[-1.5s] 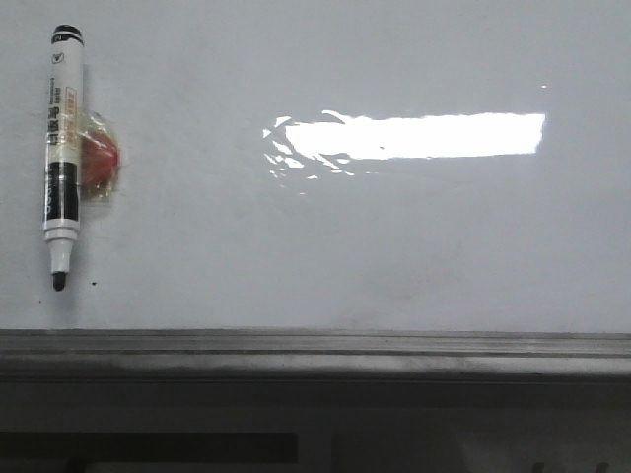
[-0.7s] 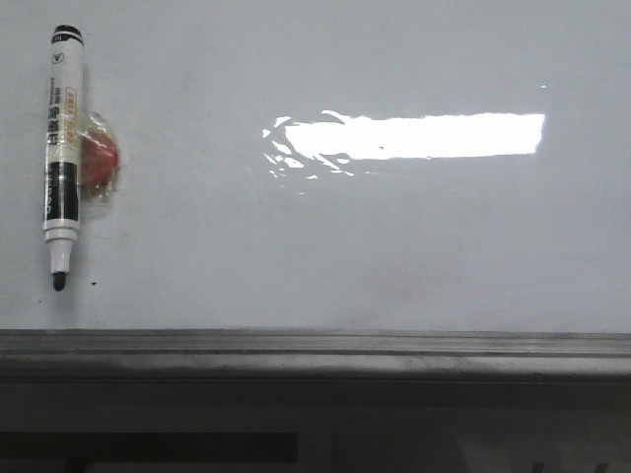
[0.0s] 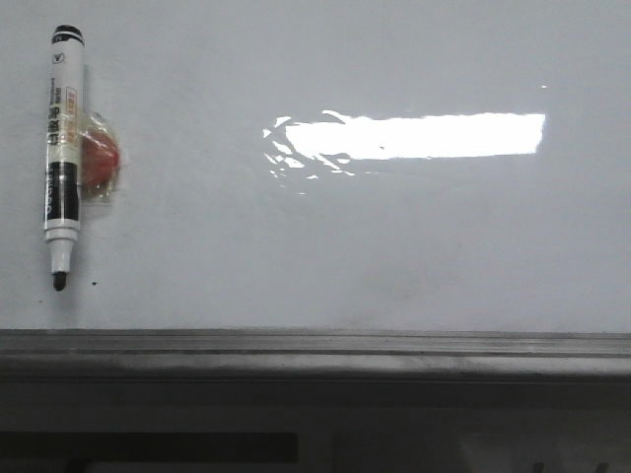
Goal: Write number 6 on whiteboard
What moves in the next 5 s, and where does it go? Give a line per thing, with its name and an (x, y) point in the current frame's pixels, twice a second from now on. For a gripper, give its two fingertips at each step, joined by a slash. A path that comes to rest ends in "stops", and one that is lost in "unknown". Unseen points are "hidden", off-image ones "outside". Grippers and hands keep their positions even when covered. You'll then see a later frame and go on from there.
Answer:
black whiteboard marker with taped red magnet: (66, 158) (66, 158) (66, 158) (66, 158) (66, 158) (66, 158) (66, 158) (66, 158) (66, 158) (69, 158) (89, 158)
left gripper: outside outside outside outside outside outside outside outside (54, 153)/(0, 182) (94, 191)/(49, 199) (119, 191)/(89, 198)

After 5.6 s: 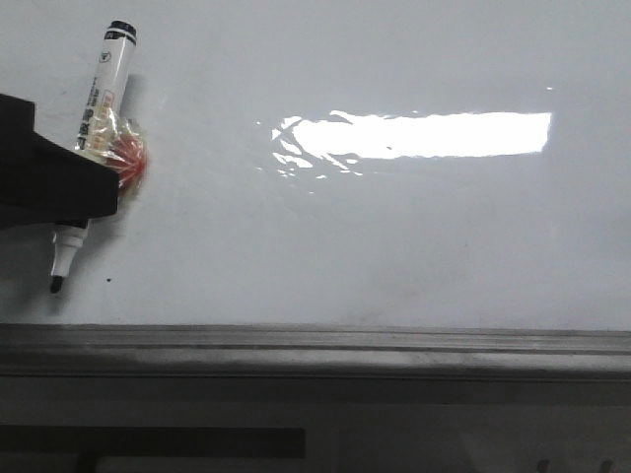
black whiteboard marker with taped red magnet: (98, 152) (105, 116) (161, 117) (161, 112) (142, 107) (191, 74) (288, 21) (314, 34) (293, 90) (191, 30) (193, 61)
left gripper: (116, 193)/(89, 197) (106, 181)/(78, 173) (155, 183)/(123, 148) (156, 178)/(126, 144) (157, 184)/(114, 123) outside outside outside outside (52, 41)/(0, 44) (192, 165)/(153, 118)
right gripper: outside outside (104, 67)/(280, 84) (122, 51)/(229, 70) (119, 45)/(199, 63) outside outside outside (286, 53)/(330, 67) outside (184, 0)/(246, 18)

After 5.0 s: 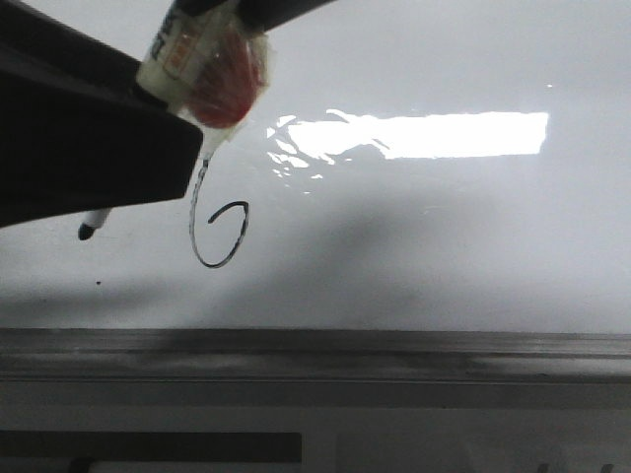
black whiteboard marker with taped red magnet: (193, 61) (192, 69) (118, 114) (44, 160) (49, 161) (53, 163) stops
left gripper: (192, 165)/(153, 118) (183, 159)/(153, 126) (122, 177)/(91, 162) (60, 196)/(30, 197) (71, 152)/(22, 176) (82, 108)/(15, 155) outside outside outside outside outside
right gripper: (184, 0)/(246, 18) (185, 5)/(249, 24) (243, 17)/(287, 28) (300, 30)/(325, 32) (294, 24)/(320, 25) (288, 19)/(315, 19) outside outside outside outside outside

